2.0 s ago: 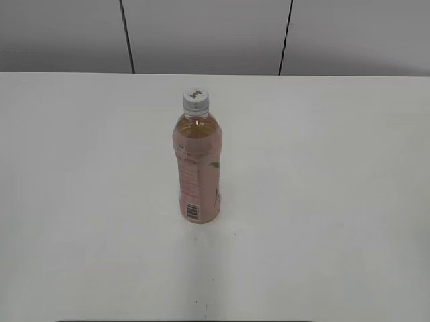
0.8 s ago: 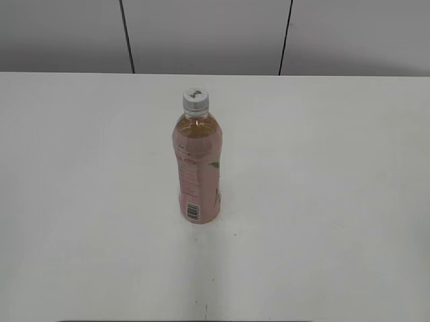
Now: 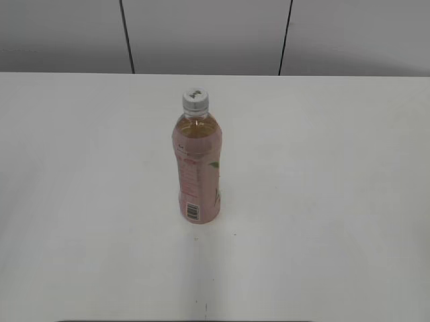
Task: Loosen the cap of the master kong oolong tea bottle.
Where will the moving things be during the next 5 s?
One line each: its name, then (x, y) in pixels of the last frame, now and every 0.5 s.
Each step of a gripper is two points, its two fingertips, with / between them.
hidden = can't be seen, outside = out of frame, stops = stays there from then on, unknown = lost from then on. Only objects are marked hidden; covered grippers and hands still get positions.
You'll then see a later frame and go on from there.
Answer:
pink oolong tea bottle: (198, 163) (198, 163) (198, 163) (198, 163) (198, 163) (198, 163) (198, 163) (198, 163) (199, 163) (216, 167) (242, 174)
white bottle cap: (196, 99) (196, 99) (196, 99) (196, 99) (196, 99) (196, 99) (195, 99) (195, 99) (197, 99) (217, 102) (248, 109)
robot's left gripper: outside outside (77, 132)/(104, 151) (126, 177)/(152, 202) (151, 165)/(174, 190) (192, 141)/(215, 168) (198, 148)/(221, 171) (202, 150)/(217, 165) (202, 150)/(217, 165) (216, 152)/(230, 170) (253, 158)/(269, 178)

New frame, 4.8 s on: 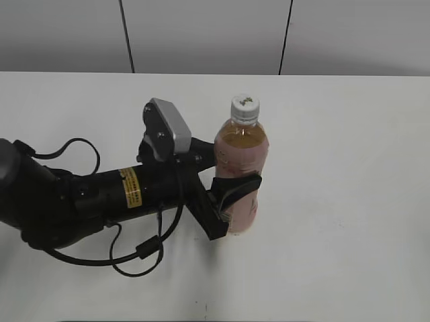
pink oolong tea bottle: (240, 172) (246, 178) (251, 183) (253, 185) (255, 187) stops
white bottle cap: (245, 107) (251, 113) (256, 119) (258, 121) (260, 124) (262, 125) (263, 126) (264, 127) (262, 127) stops
robot's left gripper: (245, 156)/(259, 176) (254, 167)/(268, 187) (256, 170)/(270, 190) (260, 175)/(274, 197) stops
robot's right gripper: outside outside outside (394, 145)/(413, 131) (267, 122)/(285, 101) (256, 133)/(271, 114) (254, 131)/(271, 122) (250, 131)/(272, 125) (250, 132)/(270, 126) (263, 138)/(255, 119) (256, 140)/(249, 107)

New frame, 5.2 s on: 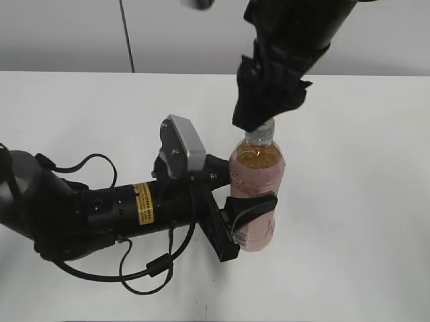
robot's right gripper: (243, 120)/(255, 84) (232, 98)/(276, 94) (238, 125)/(279, 120) (242, 131)/(272, 127) (260, 137)/(260, 118) (264, 138)/(256, 117) (231, 107)/(258, 80) (236, 94)/(283, 89) (245, 131)/(286, 125) (254, 132)/(272, 124) (269, 134)/(259, 116)

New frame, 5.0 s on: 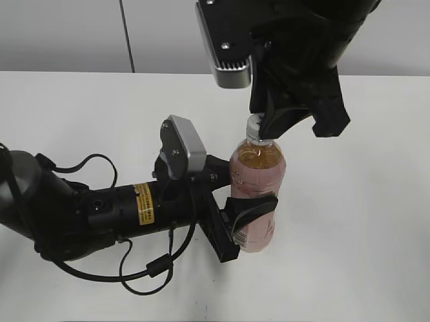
robot's right gripper: (269, 134)/(259, 116) (264, 142)/(255, 111) (242, 131)/(269, 108) (246, 119)/(287, 113) (248, 131)/(273, 127) (258, 139)/(261, 121) (266, 140)/(254, 121) (258, 145)/(246, 121) (218, 89)/(245, 68) (231, 84)/(273, 79) (238, 120)/(279, 114)

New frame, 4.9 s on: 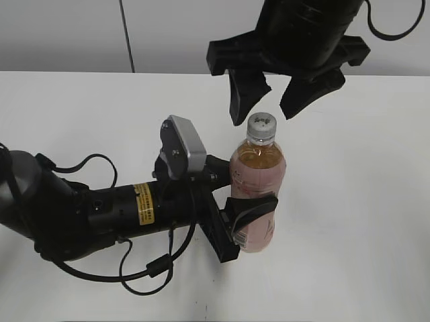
white bottle cap: (261, 125) (261, 125) (261, 125) (261, 125) (281, 104) (321, 60) (352, 48) (351, 139) (350, 229) (349, 243) (348, 243)
robot's left gripper: (262, 176)/(275, 198) (262, 176)/(275, 198) (262, 176)/(275, 198) (261, 176)/(275, 198) (261, 176)/(274, 198) (261, 175)/(275, 198) (261, 176)/(274, 198) (261, 176)/(275, 198) (261, 176)/(275, 198) (263, 176)/(279, 205) (263, 175)/(280, 208)
robot's right gripper: (238, 119)/(280, 113) (239, 120)/(273, 116) (240, 134)/(274, 130) (252, 134)/(272, 126) (266, 139)/(262, 119) (243, 84)/(241, 63) (375, 67)/(396, 61) (353, 246)/(370, 241) (335, 249)/(363, 241) (329, 250)/(361, 242) (328, 251)/(360, 243)

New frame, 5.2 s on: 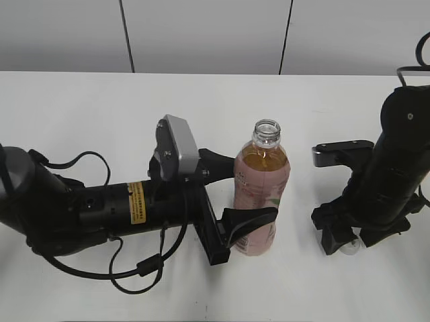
robot's left gripper: (256, 174)/(272, 207) (233, 180)/(249, 213) (212, 161)/(228, 194) (190, 139)/(208, 169) (129, 111)/(150, 125) (72, 128)/(99, 136) (23, 100)/(54, 95) outside/(21, 99) outside outside outside
robot's right gripper: (327, 251)/(360, 243) (327, 253)/(360, 246) (331, 213)/(366, 208) (363, 163)/(400, 158) (422, 164)/outside outside outside outside outside outside outside

